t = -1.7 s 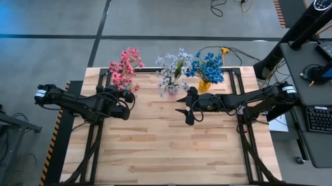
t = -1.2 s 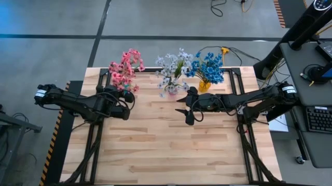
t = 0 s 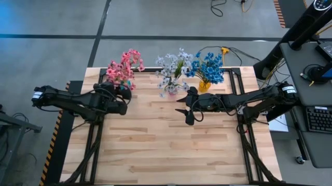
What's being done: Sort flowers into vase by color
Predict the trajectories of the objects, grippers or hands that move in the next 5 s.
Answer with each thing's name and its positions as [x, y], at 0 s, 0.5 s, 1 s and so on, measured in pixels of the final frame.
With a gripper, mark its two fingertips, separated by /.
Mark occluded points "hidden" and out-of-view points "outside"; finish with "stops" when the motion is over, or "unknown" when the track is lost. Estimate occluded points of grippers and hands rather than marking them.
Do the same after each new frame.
robot's left gripper: [118, 79]/[119, 79] [118, 79]/[119, 80] [118, 79]/[119, 80] [116, 80]/[121, 81] [115, 82]/[124, 86] [109, 82]/[119, 87] [106, 84]/[116, 90] [106, 84]/[115, 90] [106, 92]/[114, 100] [111, 89]/[117, 97] [114, 99]/[118, 110]
robot's right gripper: [175, 109]/[176, 101] [175, 109]/[176, 101] [175, 109]/[176, 101] [175, 109]/[176, 102] [176, 109]/[177, 102] [176, 109]/[177, 102] [176, 109]/[177, 102] [176, 109]/[177, 102] [180, 108]/[181, 101] [190, 107]/[190, 99] [202, 107]/[202, 99]

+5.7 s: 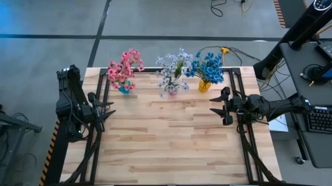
robot's left gripper: [114, 103]/[116, 110] [114, 139]/[114, 139] [157, 147]/[157, 147] [136, 129]/[136, 129] [130, 119]/[130, 119] [128, 119]/[128, 119] [128, 124]/[128, 124] [130, 125]/[130, 125] stops

